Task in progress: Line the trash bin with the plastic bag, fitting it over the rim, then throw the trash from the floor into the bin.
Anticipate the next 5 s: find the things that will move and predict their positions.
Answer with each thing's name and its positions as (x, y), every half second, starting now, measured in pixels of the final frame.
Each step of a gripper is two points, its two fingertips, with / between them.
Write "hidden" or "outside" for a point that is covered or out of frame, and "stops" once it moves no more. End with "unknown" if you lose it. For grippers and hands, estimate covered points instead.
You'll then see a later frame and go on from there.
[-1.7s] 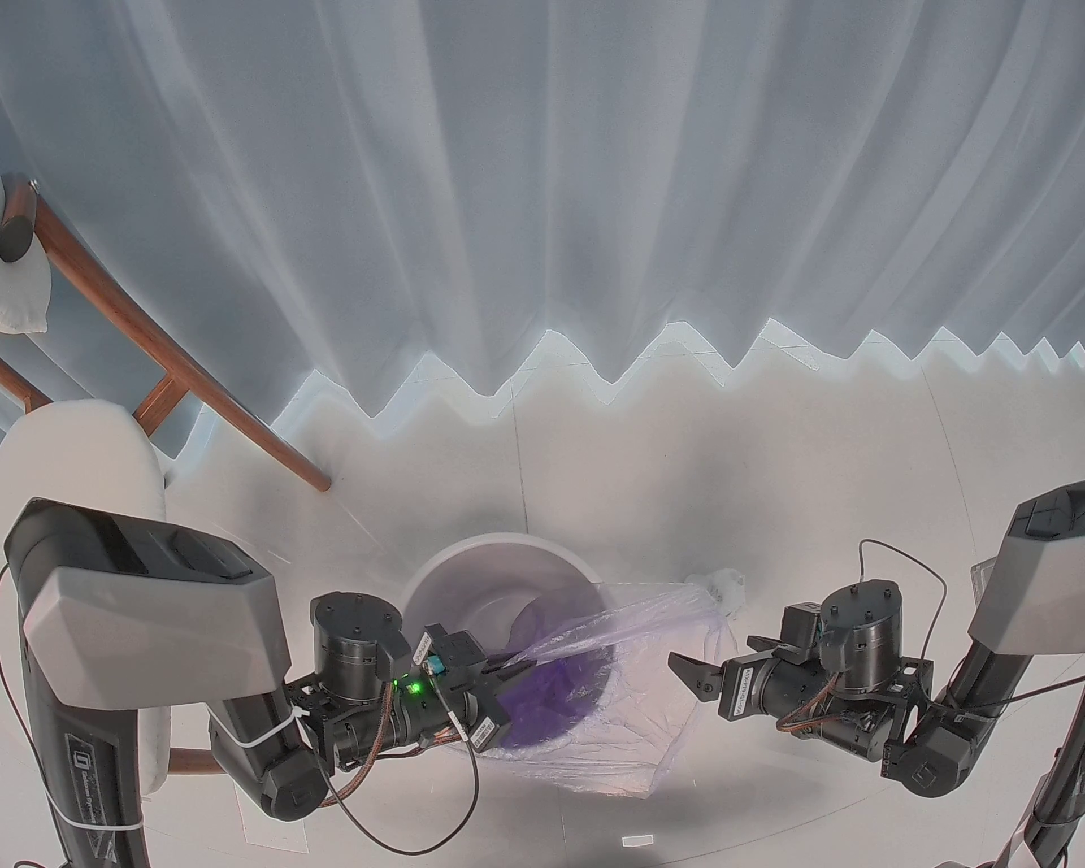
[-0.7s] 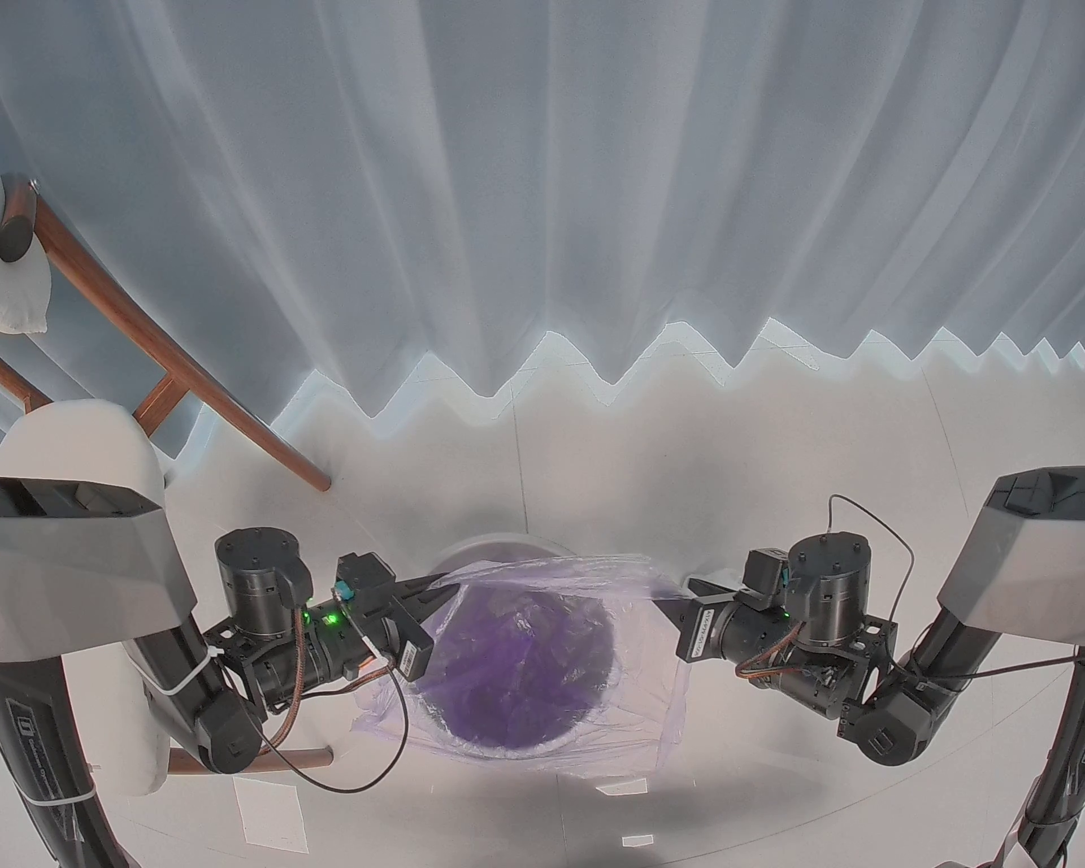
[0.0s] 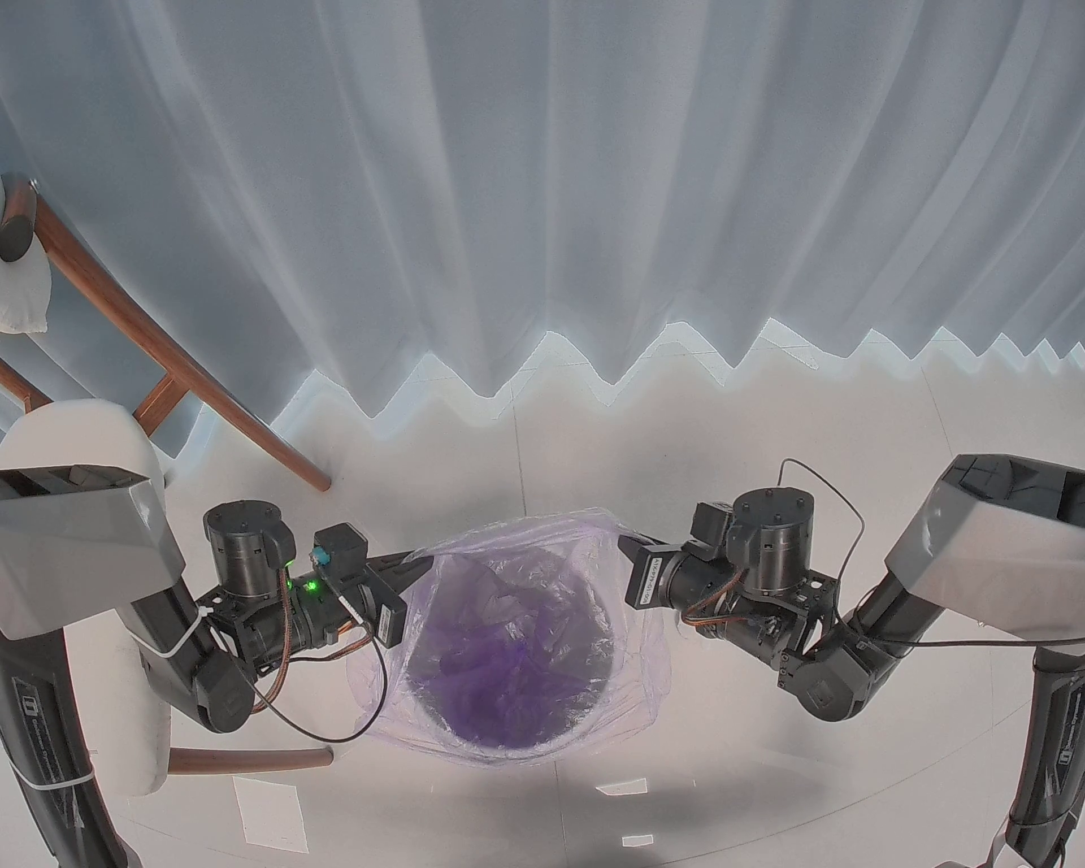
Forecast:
purple plastic bag: (514, 644) (511, 645) (509, 646) (507, 648) (507, 643) (507, 642) (507, 642) (507, 628) (512, 595) (489, 592) (464, 597)
white round trash bin: (507, 642) (507, 642) (507, 642) (507, 642) (507, 642) (507, 642) (507, 642) (506, 630) (511, 599) (488, 596) (464, 600)
robot's left gripper: (426, 555)/(429, 558) (423, 521)/(426, 524) (410, 525)/(413, 528) (409, 540)/(412, 543) (412, 537)/(416, 540) (364, 524)/(432, 564) (335, 513)/(407, 554) (355, 644)/(428, 654) (341, 646)/(420, 656) (339, 626)/(426, 638) (328, 644)/(418, 671)
robot's right gripper: (622, 545)/(626, 545) (612, 519)/(617, 519) (607, 540)/(611, 540) (608, 561)/(612, 561) (585, 546)/(647, 550) (594, 545)/(664, 551) (601, 556)/(670, 561) (623, 574)/(693, 577) (614, 606)/(688, 603) (613, 598)/(690, 596) (569, 582)/(650, 579)

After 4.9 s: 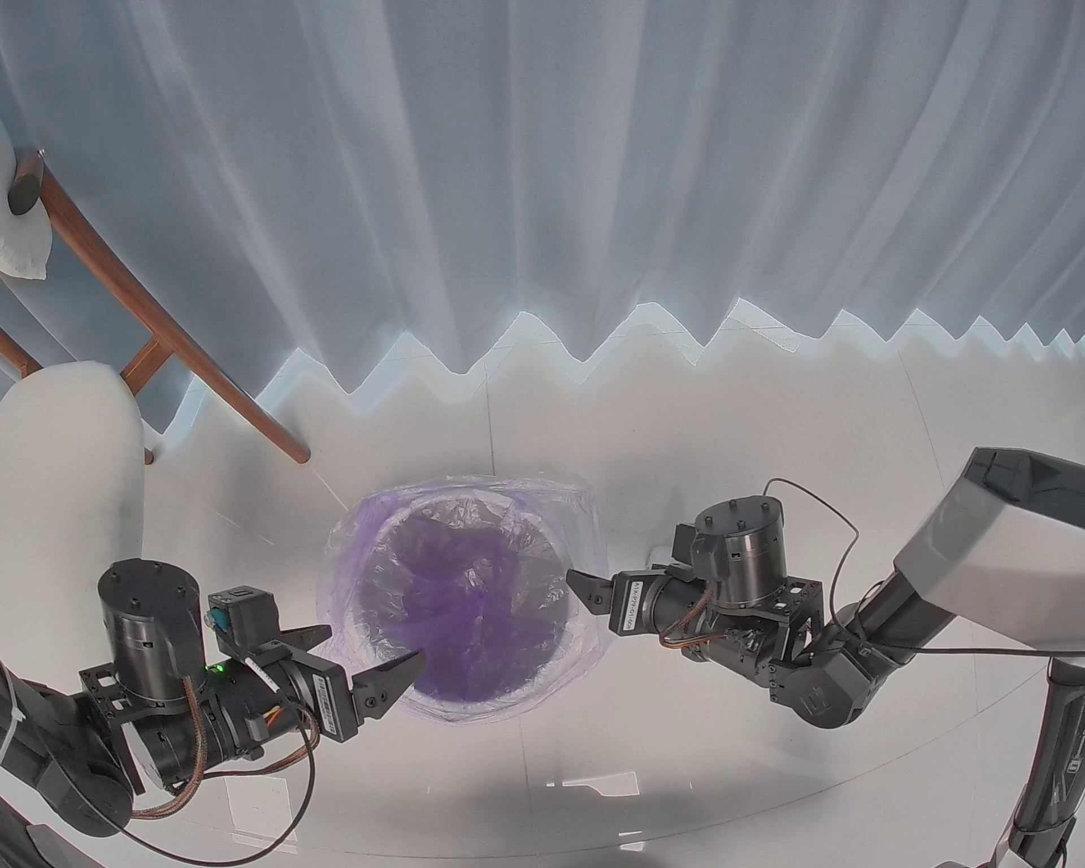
robot's left gripper: (331, 631)/(421, 656) (308, 604)/(400, 625) (295, 560)/(378, 574) (353, 587)/(358, 588) (380, 588)/(384, 589) (360, 564)/(364, 565) (315, 551)/(319, 552) (359, 563)/(363, 564) (348, 581)/(352, 582) stops
robot's right gripper: (572, 581)/(653, 577) (566, 594)/(648, 591) (569, 586)/(651, 586) (569, 586)/(651, 586) (567, 590)/(649, 589) (564, 590)/(647, 590) (564, 589)/(646, 590) (566, 587)/(648, 591) (569, 591)/(651, 594) (570, 588)/(652, 593) (578, 573)/(590, 574)

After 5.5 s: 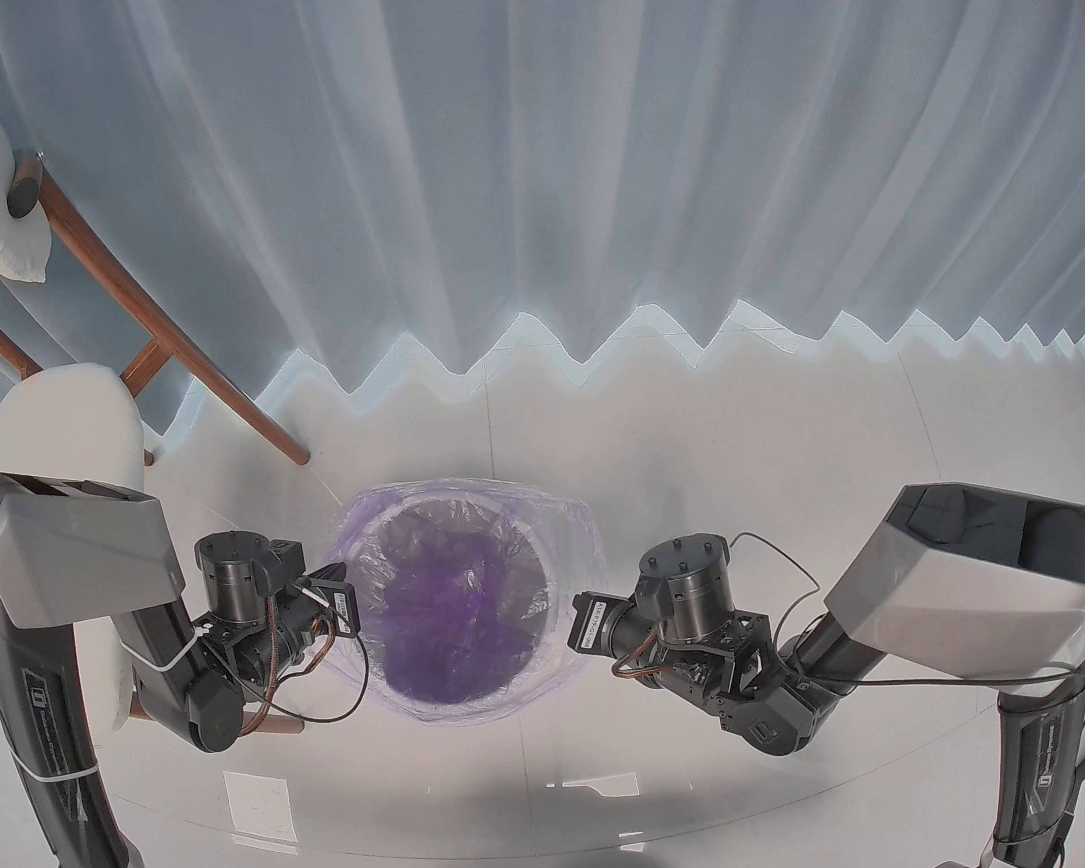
robot's left gripper: (338, 573)/(342, 573) (338, 554)/(342, 554) (324, 554)/(328, 554) (333, 563)/(336, 563) (319, 557)/(322, 557) (311, 562)/(314, 562) (314, 556)/(317, 556) (315, 549)/(319, 549) (305, 518)/(309, 518) (362, 620)/(366, 621) (371, 568)/(374, 566)
robot's right gripper: (578, 605)/(582, 605) (578, 617)/(582, 617) (581, 617)/(585, 617) (591, 609)/(596, 609) (597, 606)/(601, 606) (597, 604)/(601, 605) (598, 608)/(602, 609) (617, 606)/(621, 606) (621, 621)/(625, 622) (558, 673)/(632, 683) (495, 631)/(586, 659)

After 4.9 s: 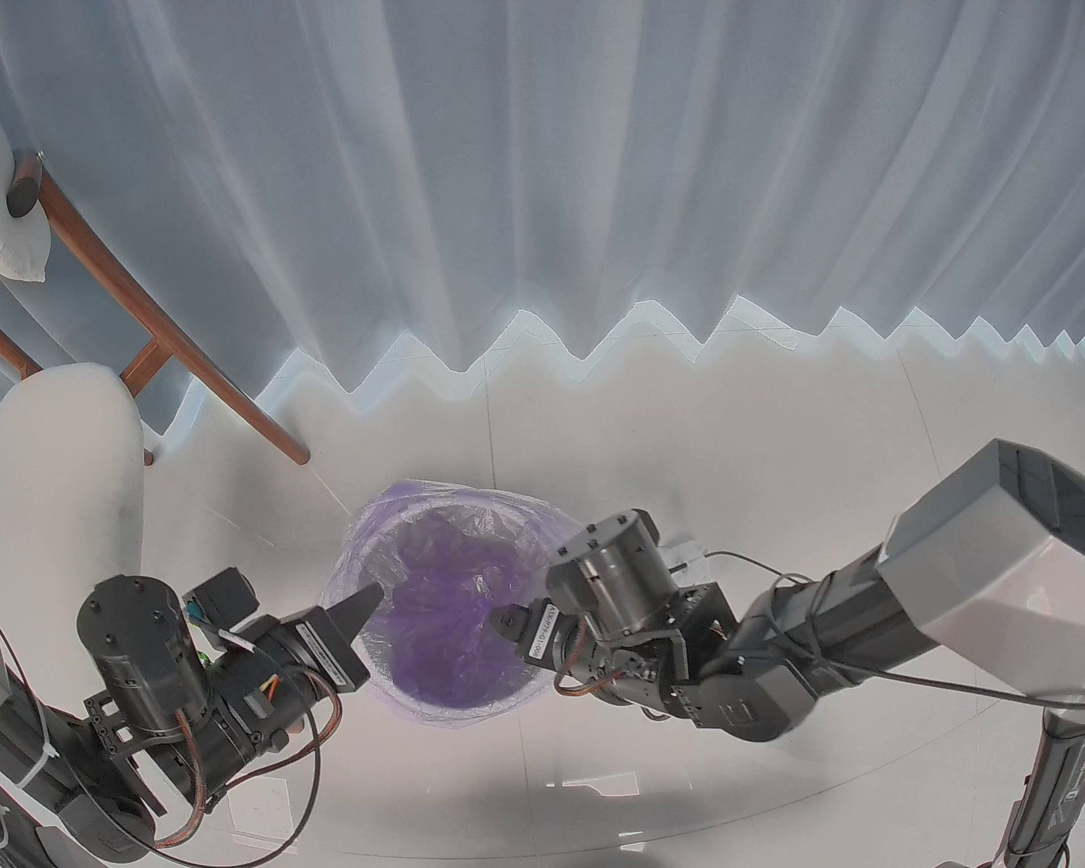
purple plastic bag: (463, 604) (463, 604) (454, 633) (470, 659) (521, 637) (540, 644) stops
white round trash bin: (461, 605) (461, 605) (453, 632) (473, 656) (529, 634) (549, 640) stops
robot's left gripper: (374, 594)/(378, 592) (345, 553)/(348, 551) (341, 567)/(344, 565) (364, 579)/(367, 579) (398, 650)/(402, 651) (411, 717)/(414, 717) (375, 703)/(450, 707) (413, 710)/(423, 710) (380, 694)/(384, 693) (361, 706)/(398, 703) (390, 660)/(449, 658)
robot's right gripper: (497, 625)/(587, 655) (489, 661)/(578, 682) (522, 674)/(536, 678) (583, 665)/(595, 664) (634, 617)/(645, 615) (649, 621)/(660, 619) (646, 623)/(656, 621) (642, 619)/(652, 617) stops

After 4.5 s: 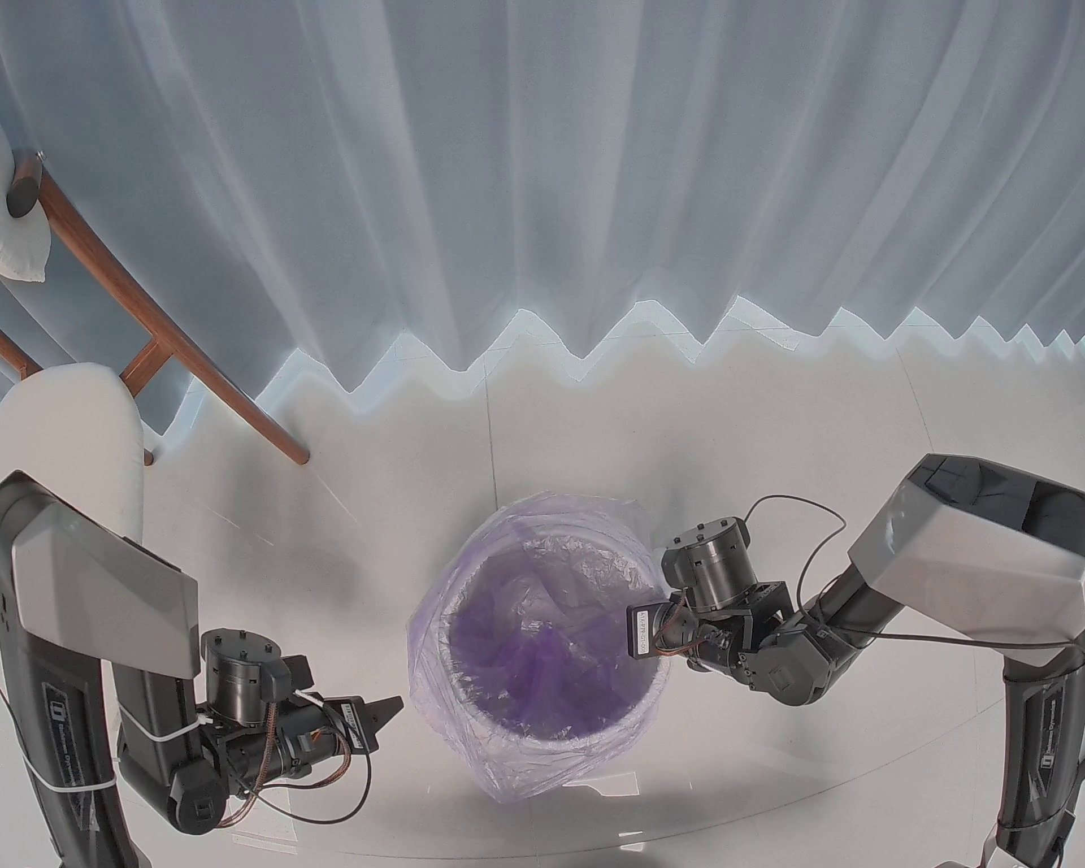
purple plastic bag: (539, 642) (537, 641) (534, 639) (531, 639) (529, 644) (536, 651) (532, 626) (536, 565) (517, 562) (504, 570) (504, 570)
white round trash bin: (549, 637) (549, 637) (549, 636) (545, 640) (534, 651) (536, 654) (536, 624) (542, 561) (521, 561) (507, 573) (507, 573)
robot's left gripper: (361, 706)/(398, 703) (390, 660)/(449, 658) (402, 656)/(405, 656) (391, 653)/(394, 653) (411, 640)/(415, 639) (376, 660)/(443, 654) (341, 663)/(413, 660) (326, 652)/(400, 650) (350, 663)/(427, 664) (359, 676)/(441, 682) (377, 706)/(450, 723)
robot's right gripper: (640, 615)/(650, 613) (638, 615)/(648, 613) (639, 613)/(649, 611) (639, 618)/(649, 617) (623, 634)/(633, 633) (620, 634)/(631, 633) (628, 614)/(638, 614) (636, 581)/(645, 585) (611, 585)/(620, 591) (576, 574)/(646, 617) (606, 532)/(676, 583)

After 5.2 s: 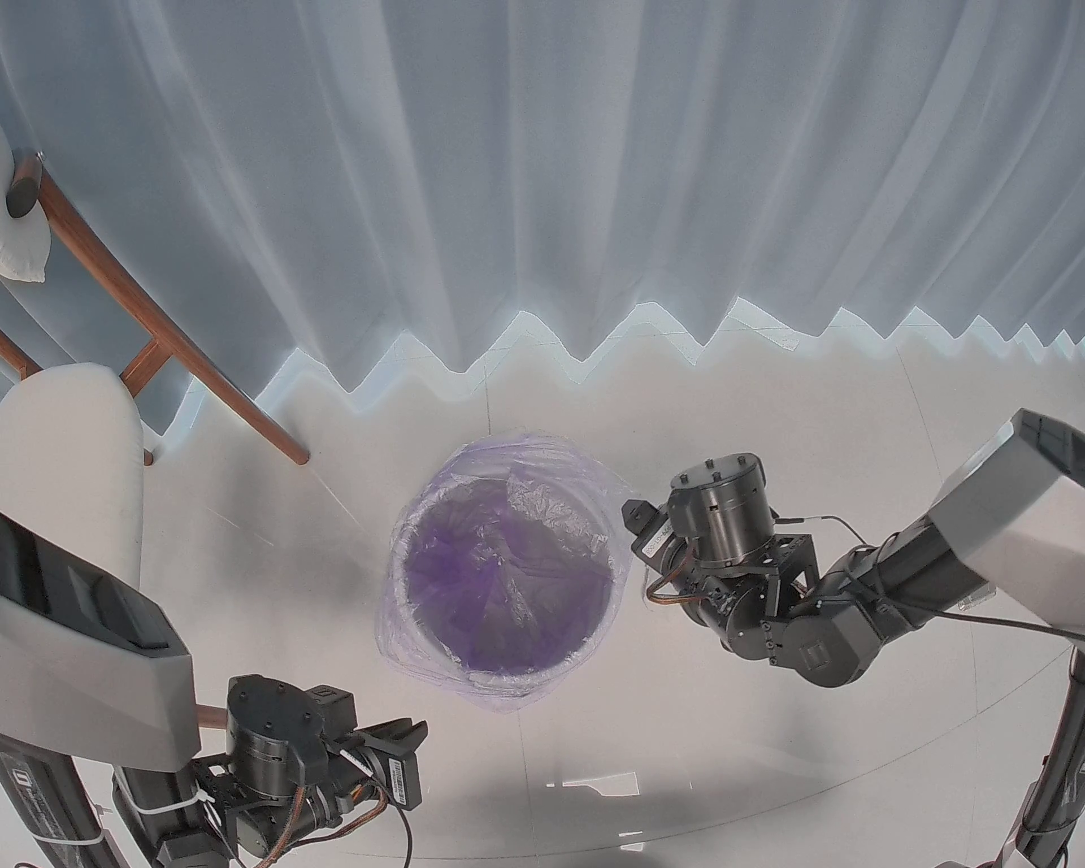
robot's left gripper: (408, 723)/(422, 727) (437, 702)/(441, 703) (458, 676)/(462, 677) (471, 673)/(475, 674) (480, 687)/(484, 688) (487, 688)/(491, 689) (492, 688)/(496, 690) (495, 690)/(499, 692) (496, 692)/(500, 694) (498, 697)/(501, 698) (471, 697)/(475, 699)
robot's right gripper: (629, 514)/(697, 568) (658, 482)/(724, 543) (661, 475)/(726, 537) (663, 474)/(728, 537) (670, 491)/(736, 552) (684, 613)/(753, 655) (679, 611)/(683, 613) (679, 511)/(682, 514) (643, 516)/(646, 519) (630, 553)/(634, 555) (641, 575)/(644, 577)

